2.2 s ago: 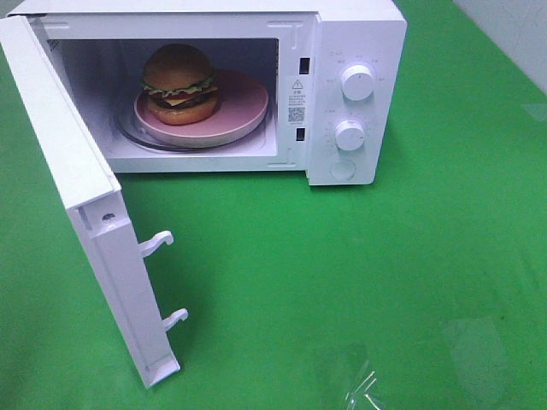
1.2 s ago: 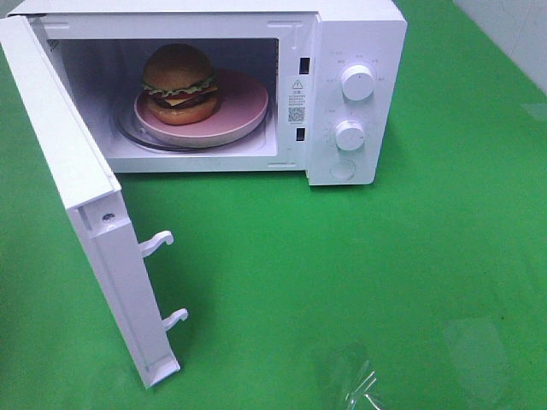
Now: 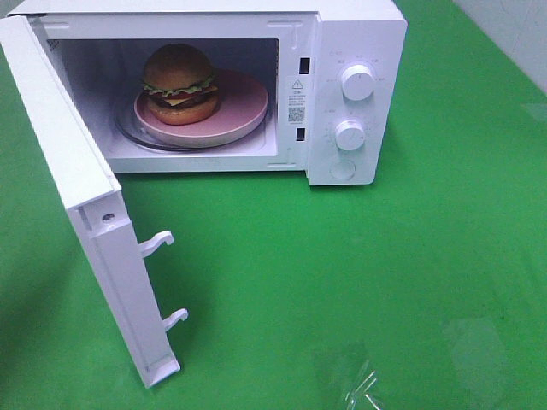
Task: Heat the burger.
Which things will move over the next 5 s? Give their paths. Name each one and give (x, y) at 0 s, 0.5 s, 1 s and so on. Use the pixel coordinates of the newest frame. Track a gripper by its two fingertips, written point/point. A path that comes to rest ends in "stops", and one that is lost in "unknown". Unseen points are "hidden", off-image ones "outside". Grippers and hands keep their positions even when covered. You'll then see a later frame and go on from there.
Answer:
white microwave door: (83, 184) (106, 174) (132, 160) (166, 126) (174, 115) (176, 110) (177, 106) stops
left gripper: outside outside (109, 161)/(105, 156) (169, 118)/(164, 113) (210, 112)/(205, 108) (246, 116)/(241, 112) (276, 147)/(273, 142) (284, 286)/(291, 277) (184, 245)/(193, 233) outside outside

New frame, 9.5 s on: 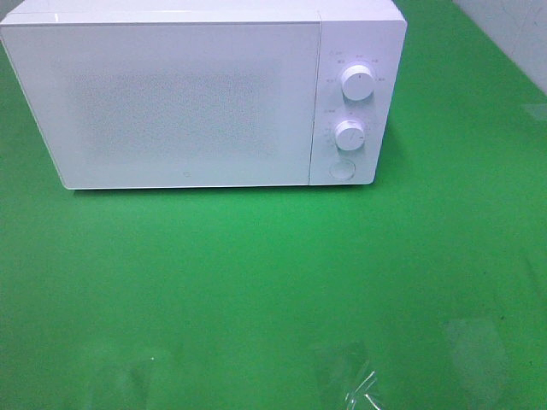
right gripper: outside outside (530, 109)/(545, 108) (503, 126)/(538, 129) (466, 164)/(509, 170) (406, 181)/(453, 187) (361, 144)/(406, 150) (341, 130)/(387, 135) (321, 127)/(372, 131) (315, 126)/(372, 130) (320, 133)/(370, 135)

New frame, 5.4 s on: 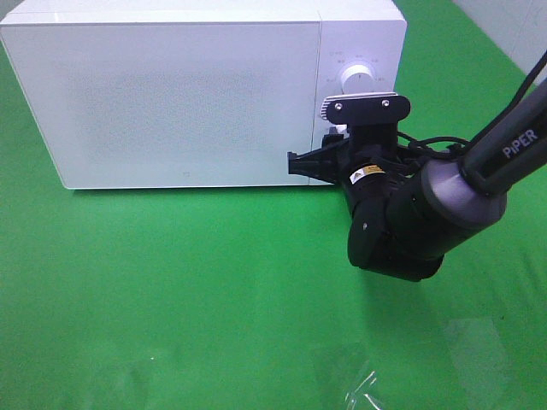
right gripper: (333, 133)/(364, 137) (335, 131)/(363, 141) (344, 125)/(356, 149) (348, 124)/(351, 150) (350, 122)/(346, 150) (342, 120)/(340, 150) (327, 123)/(335, 156) (314, 142)/(332, 164) (351, 171)/(356, 168) (426, 235)/(423, 225) (491, 266)/(487, 255)

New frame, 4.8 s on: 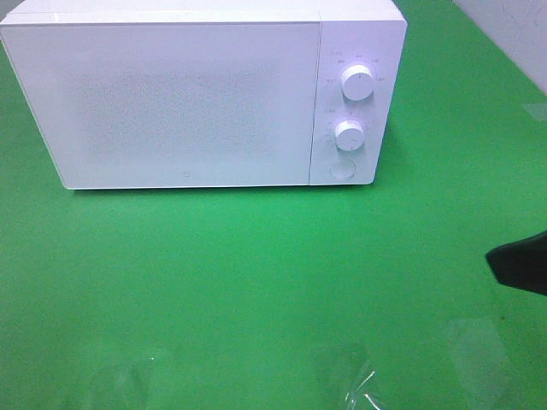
right gripper: (491, 266)/(487, 255) outside outside outside outside outside outside (519, 107)/(545, 107) (481, 117)/(521, 119) (414, 149)/(464, 157) (383, 175)/(436, 182)

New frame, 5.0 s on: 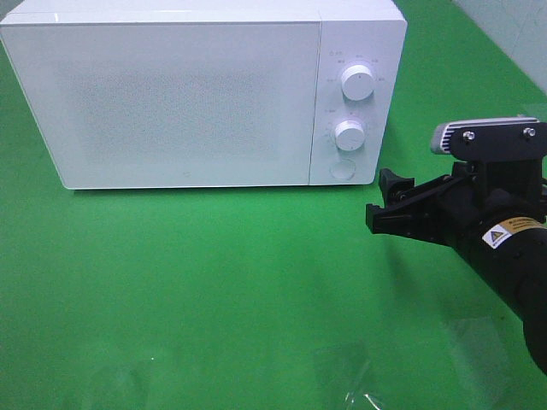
right gripper: (383, 175)/(436, 182) (403, 171)/(434, 205) (400, 190)/(411, 215) (387, 201)/(392, 213) (370, 202)/(372, 209) (355, 194)/(357, 201) (351, 181)/(353, 187) (347, 172)/(348, 178) (345, 167)/(345, 173) stops

